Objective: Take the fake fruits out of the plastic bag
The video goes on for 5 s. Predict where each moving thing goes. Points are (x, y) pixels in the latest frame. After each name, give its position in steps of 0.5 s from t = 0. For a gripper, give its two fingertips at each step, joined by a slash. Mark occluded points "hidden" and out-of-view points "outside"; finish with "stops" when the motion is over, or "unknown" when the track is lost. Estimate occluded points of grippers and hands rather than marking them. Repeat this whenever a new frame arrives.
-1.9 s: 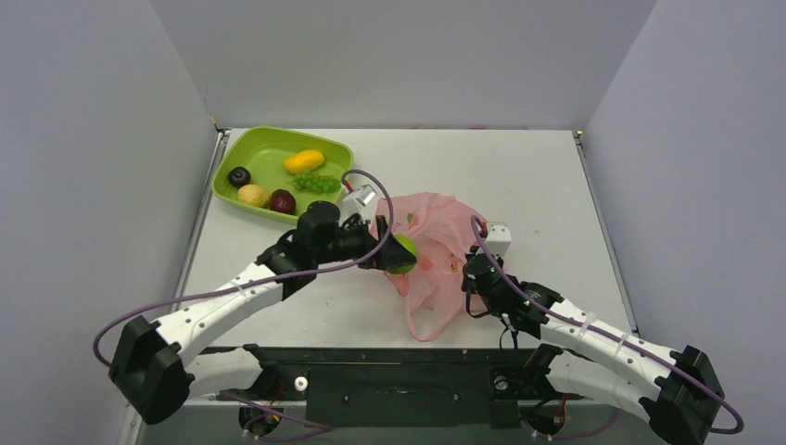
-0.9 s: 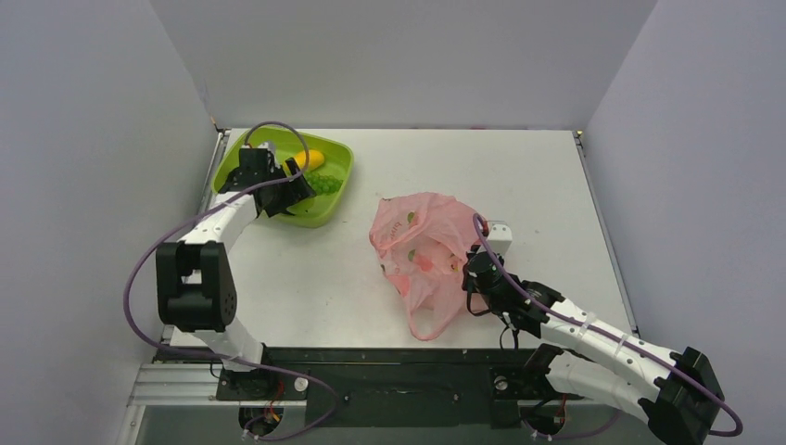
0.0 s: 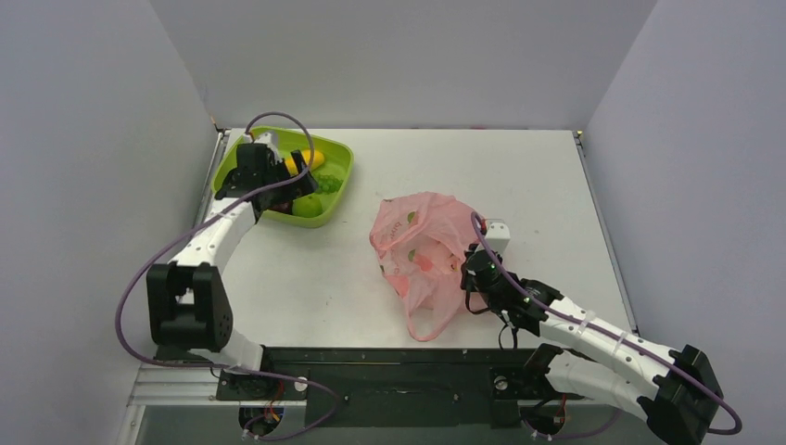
pink plastic bag: (429, 252) (424, 239) (353, 259) (380, 277) (372, 278) (370, 275) (372, 271) (373, 266) (392, 260) (403, 258) (403, 259)
red apple with yellow patch: hidden hidden hidden (364, 280) (366, 276) (366, 272) (369, 265) (375, 255) hidden (388, 227) (392, 240)
yellow-green fruit: hidden hidden hidden (392, 277) (393, 277) (393, 276) (395, 274) (398, 271) (408, 268) stops
robot's left gripper: (286, 196)/(318, 185) (308, 242)/(332, 235) (328, 259)/(345, 257) (372, 290)/(397, 294) (367, 279)/(395, 285) (358, 284)/(386, 289) (346, 272)/(381, 275) (353, 250)/(389, 251) (371, 244)/(405, 245) (380, 239)/(404, 243) (383, 259)/(402, 262)
robot's right gripper: (463, 267)/(465, 267) (436, 243)/(439, 242) (373, 261)/(375, 260) (415, 276)/(417, 275) (410, 276)/(412, 275) (407, 279)/(409, 278) (406, 280)/(408, 280) (405, 280)/(408, 279) (417, 276)/(419, 276) (428, 276)/(430, 275) (429, 270)/(431, 269)

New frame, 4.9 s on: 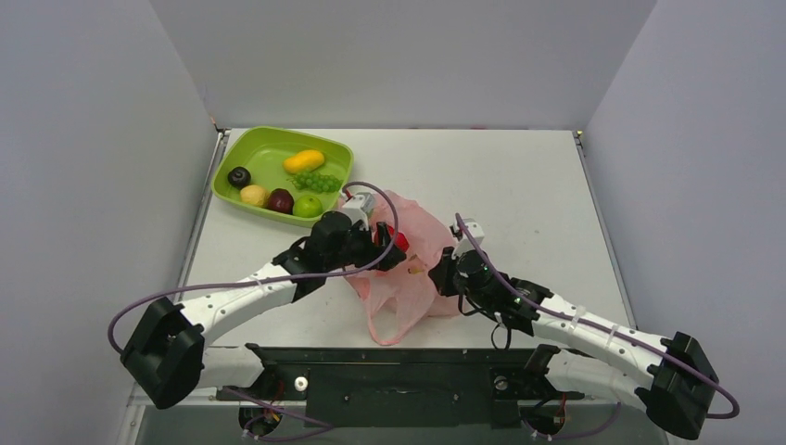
pink plastic bag: (404, 259) (396, 259) (396, 259) (398, 261) (398, 264) (396, 263) (368, 261) (361, 267) (369, 276) (372, 281) (367, 284)
red apple with yellow patch: (395, 242) (373, 225) (316, 183) (281, 165) (278, 170) (265, 162) stops
robot's left gripper: (384, 251)/(404, 255) (378, 270)/(391, 274) (312, 189)/(323, 184) (267, 185)/(283, 172) (250, 185)/(278, 169) (266, 180)/(292, 163) (308, 235)/(330, 232) (307, 257)/(328, 259) (348, 304)/(367, 304) (372, 305)/(400, 314) (363, 301)/(391, 307)
robot's right gripper: (430, 273)/(432, 272) (431, 255)/(433, 255) (445, 259)/(447, 259) (448, 263)/(450, 263) (449, 266)/(452, 265) (444, 259)/(447, 259) (388, 246)/(391, 245) (387, 283)/(390, 280) (401, 283)/(419, 272) (405, 295)/(426, 284) (403, 293)/(405, 291)

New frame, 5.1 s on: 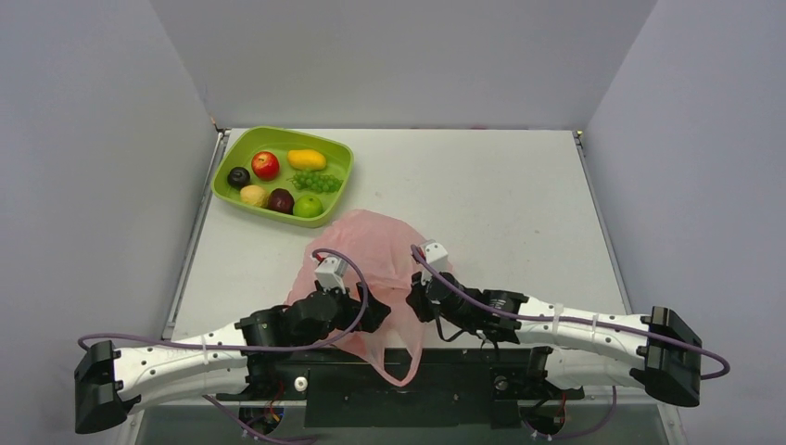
pink plastic bag: (366, 285) (366, 288) (365, 286) (361, 276) (360, 267) (348, 273) (342, 275) (364, 275) (376, 275) (387, 275) (390, 280)
round red fruit: hidden hidden hidden hidden hidden hidden (348, 267) hidden hidden (389, 269) (388, 270)
robot's left gripper: (360, 303)/(389, 307) (354, 302)/(383, 303) (352, 301)/(382, 301) (349, 296)/(379, 295) (342, 291)/(372, 288) (344, 293)/(371, 290) (344, 301)/(367, 297) (352, 295)/(378, 292) (360, 296)/(384, 294) (388, 300)/(400, 300) (398, 309)/(405, 309)
robot's right gripper: (407, 299)/(409, 298) (407, 307)/(409, 306) (409, 289)/(435, 277) (398, 265)/(426, 247) (401, 275)/(403, 274) (371, 288)/(373, 287) (365, 277)/(367, 276) (416, 293)/(418, 292) (426, 299)/(451, 295) (407, 299)/(435, 303) (406, 280)/(434, 291)

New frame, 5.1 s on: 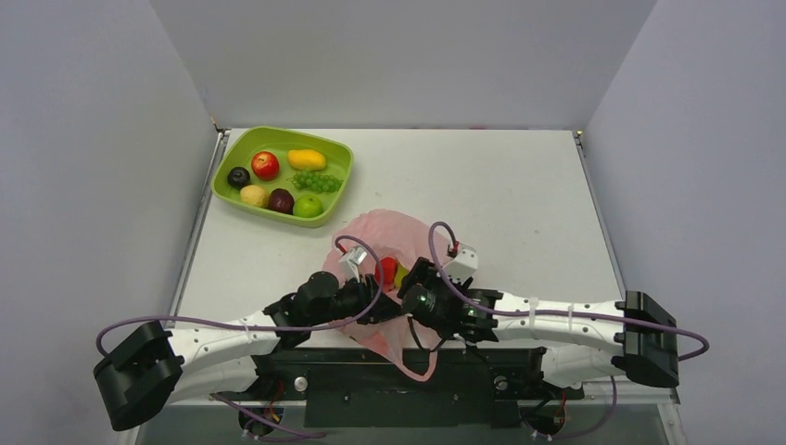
pink plastic bag: (391, 280) (390, 281) (386, 285) (391, 283) (412, 278) (421, 279) (431, 278) (429, 278) (428, 273) stops
round red fruit: (388, 270) (388, 274) (387, 279) (393, 276) (407, 261) (412, 265) (405, 260) (410, 302) (386, 269) (313, 200) (310, 185)
yellow-green fruit: (403, 275) (404, 279) (400, 285) (404, 286) (417, 285) (429, 287) (437, 286) (437, 283) (437, 279) (439, 276) (441, 272)
robot's left gripper: (398, 309)/(405, 309) (382, 301)/(397, 303) (375, 301)/(397, 304) (369, 272)/(399, 271) (392, 260)/(424, 260) (413, 264)/(434, 265) (408, 265)/(426, 266) (408, 308)/(419, 306) (387, 267)/(399, 268) (299, 202)/(316, 194) (299, 181)/(314, 168)
robot's right gripper: (405, 280)/(433, 290) (420, 295)/(423, 296) (395, 297)/(396, 296) (404, 303)/(405, 303) (413, 307)/(415, 306) (425, 307)/(427, 307) (434, 306)/(436, 306) (435, 300)/(437, 300) (433, 295)/(435, 295) (436, 289)/(437, 289) (440, 286)/(442, 286)

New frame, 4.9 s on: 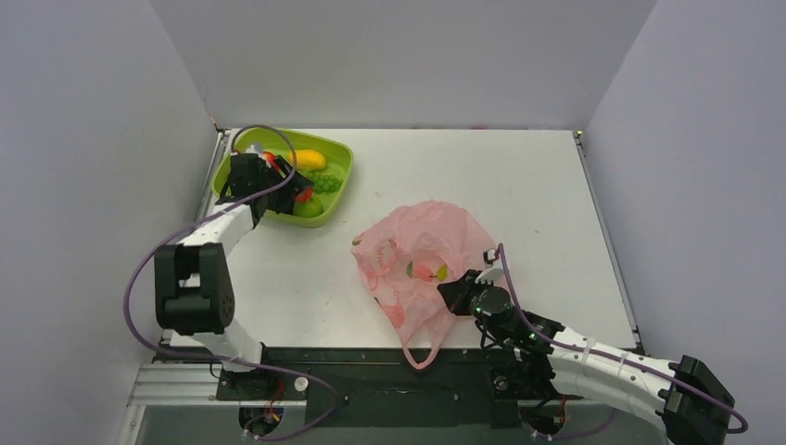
pink plastic bag: (425, 268) (425, 268) (416, 264) (373, 257) (351, 301) (349, 294) (347, 288) (355, 284) (368, 280) stops
round red fruit: (302, 192) (336, 164) stops
yellow-green fruit: (441, 272) (441, 272) (441, 272) hidden hidden hidden hidden hidden (365, 267) (360, 264) hidden
robot's left gripper: (297, 197)/(311, 184) (310, 173)/(340, 163) (308, 192)/(338, 183) (310, 260)/(332, 256) (335, 306)/(353, 304) (345, 305)/(366, 309) (346, 288)/(363, 290) (327, 261)/(352, 262) (333, 256)/(361, 257) (338, 274)/(364, 276) (318, 284)/(346, 283)
robot's right gripper: (439, 286)/(441, 286) (440, 285)/(442, 285) (436, 283)/(438, 283) (376, 267)/(378, 266) (380, 304)/(382, 303) (370, 290)/(372, 289) (369, 293)/(371, 293) (369, 294)/(371, 294) (374, 297)/(376, 296) (390, 295)/(413, 283) (359, 273)/(384, 248)

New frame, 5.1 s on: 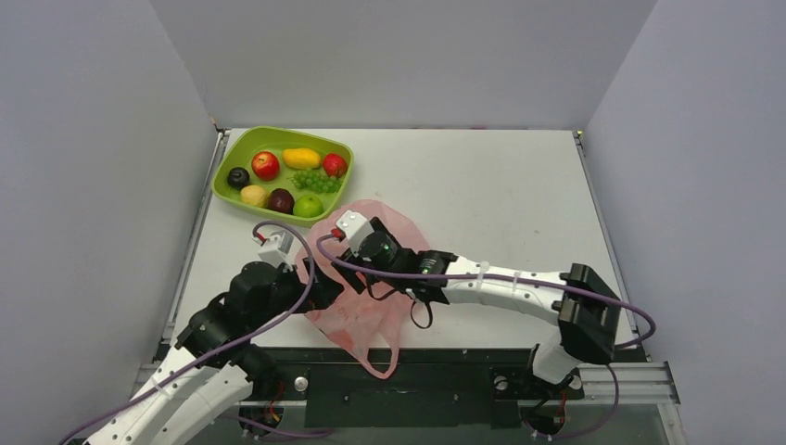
pink plastic bag: (365, 277) (363, 276) (358, 274) (351, 273) (353, 271) (354, 272) (353, 273) (350, 272) (348, 270) (349, 268) (354, 266)
robot's left gripper: (313, 288)/(342, 286) (336, 303)/(357, 297) (347, 291)/(363, 287) (342, 265)/(360, 261) (329, 268)/(352, 260) (322, 287)/(347, 280) (323, 295)/(346, 288) (336, 296)/(351, 290) (341, 280)/(350, 277) (334, 263)/(353, 256) (339, 245)/(365, 240)
robot's right gripper: (349, 271)/(372, 246) (351, 246)/(353, 243) (341, 235)/(343, 234) (329, 234)/(331, 233) (354, 240)/(375, 231) (371, 280)/(395, 269) (358, 292)/(380, 282) (356, 282)/(367, 280) (352, 281)/(355, 280) (358, 285)/(360, 285) (370, 278)/(372, 277)

